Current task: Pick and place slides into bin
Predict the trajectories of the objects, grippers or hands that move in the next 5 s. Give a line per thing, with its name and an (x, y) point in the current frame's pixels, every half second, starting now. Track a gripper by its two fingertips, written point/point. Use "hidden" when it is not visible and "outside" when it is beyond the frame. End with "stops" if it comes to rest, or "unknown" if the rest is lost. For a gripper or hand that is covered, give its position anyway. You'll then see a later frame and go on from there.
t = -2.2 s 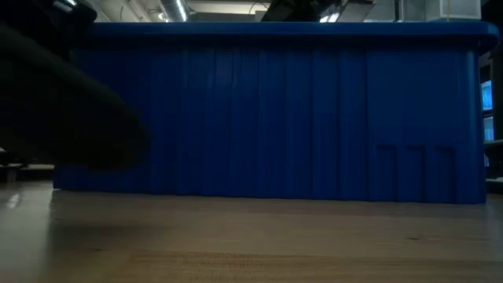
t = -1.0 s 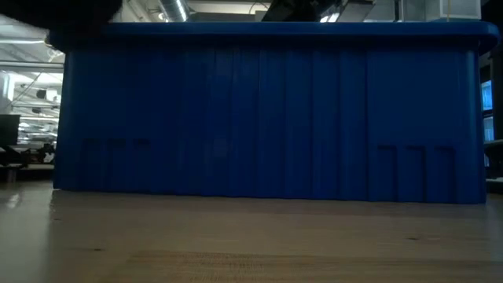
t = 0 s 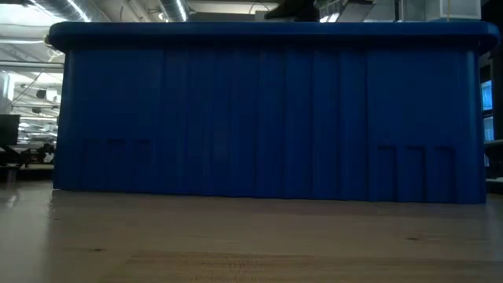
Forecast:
black slide sandal: hidden hidden (212, 10) (218, 17) (225, 17) (231, 17) (236, 16) (242, 15) (249, 14) (270, 12) (304, 12)
right gripper: (266, 16)/(291, 21) outside outside outside (232, 19)/(248, 16) (233, 18)/(249, 16) (235, 17)/(250, 16) (237, 15)/(252, 15) (242, 14)/(258, 14) (263, 12)/(278, 12) (297, 12)/(312, 12)

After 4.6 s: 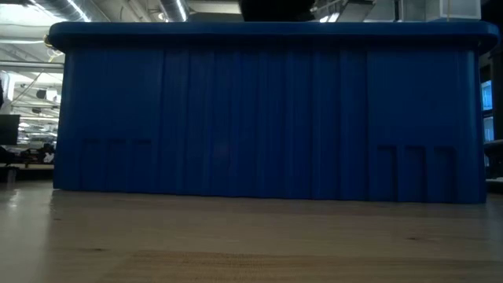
blue plastic bin: (272, 112) (272, 112) (272, 112) (272, 112) (272, 112) (272, 112) (273, 112) (273, 112) (278, 111) (283, 109) (284, 108)
black slide sandal: (277, 12) (311, 12) (348, 12) (383, 14) (406, 26) hidden hidden hidden hidden hidden hidden
right gripper: (270, 12)/(285, 12) (303, 12)/(319, 12) (340, 12)/(356, 12) (375, 14)/(391, 14) (398, 25)/(414, 25) (403, 42)/(418, 42) (398, 60)/(414, 60) (393, 79)/(409, 79) (390, 87)/(406, 87) (389, 95)/(405, 95) (389, 99)/(405, 99)

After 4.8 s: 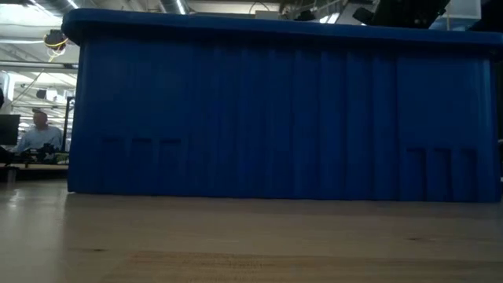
blue plastic bin: (284, 108) (284, 108) (284, 108) (284, 108) (284, 108) (284, 108) (286, 108) (287, 108) (296, 106) stops
right gripper: (389, 98)/(405, 98) (389, 99)/(405, 99) (389, 100)/(405, 100) (389, 100)/(405, 100) (389, 100)/(405, 100) (389, 100)/(405, 100) (390, 98)/(407, 98) (393, 95)/(412, 95) (396, 91)/(419, 91) (399, 88)/(423, 88) (399, 91)/(427, 91)

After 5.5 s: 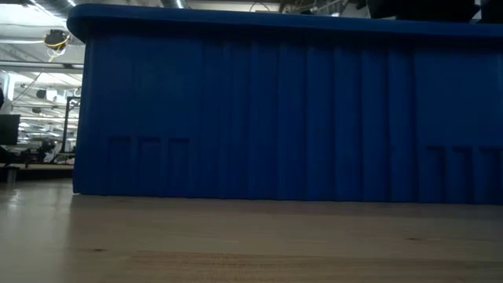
blue plastic bin: (298, 106) (298, 106) (298, 106) (292, 109) (286, 111) stops
black slide sandal: hidden hidden hidden hidden hidden hidden hidden hidden hidden (206, 14) (224, 33)
left gripper: outside outside outside outside outside outside outside outside outside (197, 11)/(215, 11) (222, 38)/(240, 38)
right gripper: (397, 98)/(432, 98) (393, 106)/(432, 106) (389, 110)/(428, 110) (383, 106)/(422, 106) (377, 101)/(416, 101) (369, 90)/(406, 90) (360, 71)/(392, 71) (354, 52)/(378, 53) (350, 39)/(367, 40) (359, 39)/(377, 41) (373, 46)/(393, 47)

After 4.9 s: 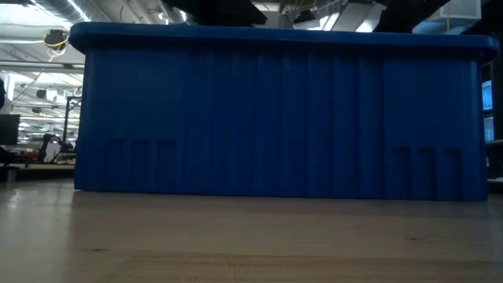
left gripper: (216, 30)/(234, 30) (240, 69)/(258, 69) (242, 98)/(259, 98) (242, 116)/(259, 116) (242, 125)/(259, 125) (242, 132)/(259, 132) (242, 136)/(260, 136) (237, 136)/(264, 136) (227, 130)/(273, 130) (220, 111)/(270, 111) (214, 94)/(264, 94)
right gripper: (373, 46)/(393, 47) (373, 46)/(393, 47) (373, 46)/(393, 47) (373, 46)/(393, 47) (373, 46)/(393, 47) (373, 46)/(393, 47) (373, 46)/(393, 47) (373, 46)/(393, 47) (374, 46)/(394, 47) (375, 50)/(398, 51) (374, 57)/(404, 59)

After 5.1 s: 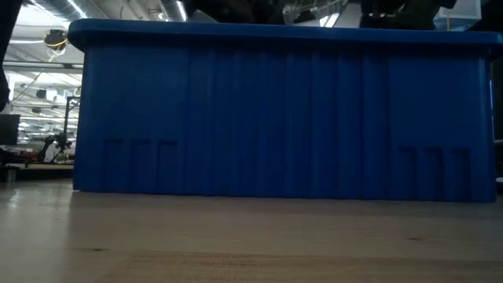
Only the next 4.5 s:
left gripper: (212, 90)/(263, 90) (211, 87)/(262, 87) (210, 86)/(261, 86) (207, 82)/(259, 82) (204, 75)/(255, 75) (203, 55)/(247, 54) (199, 18)/(207, 12) (136, 19)/(146, 14) (113, 31)/(126, 24) (92, 55)/(104, 47)
right gripper: (373, 59)/(405, 61) (370, 67)/(405, 68) (367, 68)/(400, 69) (364, 63)/(394, 65) (362, 59)/(389, 61) (360, 55)/(386, 56) (351, 33)/(369, 35) (383, 24)/(395, 27) (423, 41)/(434, 46) (454, 65)/(466, 68)

